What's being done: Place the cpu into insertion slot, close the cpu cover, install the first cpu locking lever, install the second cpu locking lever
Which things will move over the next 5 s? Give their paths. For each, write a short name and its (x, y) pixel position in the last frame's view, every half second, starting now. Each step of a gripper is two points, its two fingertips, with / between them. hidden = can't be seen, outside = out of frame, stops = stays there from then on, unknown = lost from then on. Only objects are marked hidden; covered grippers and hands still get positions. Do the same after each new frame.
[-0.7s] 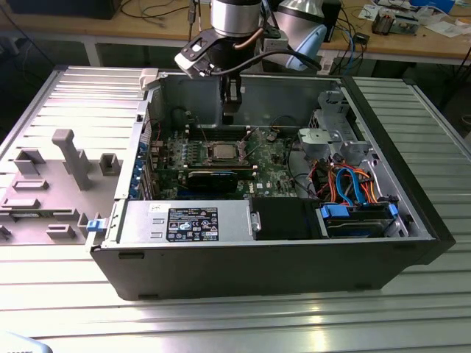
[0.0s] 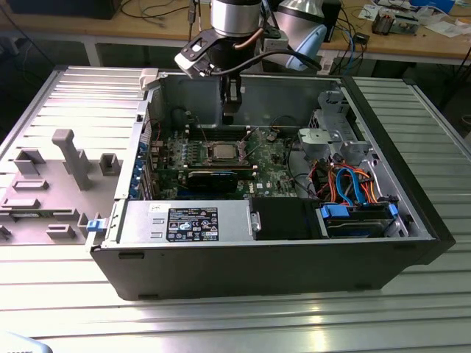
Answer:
metal CPU socket cover: (252, 142) (252, 142) (252, 142) (252, 142) (252, 142) (252, 142) (251, 142) (251, 142) (250, 141) (246, 141) (237, 142)
gripper: (227, 124)/(227, 124) (228, 125)/(228, 125) (233, 127)/(233, 126) (239, 128)/(239, 128) (246, 131)/(246, 131) (261, 134)/(261, 134) (267, 135)/(267, 135) (271, 135)/(271, 135) (268, 137)/(268, 137) (261, 137)/(261, 137) (252, 137)/(252, 137)

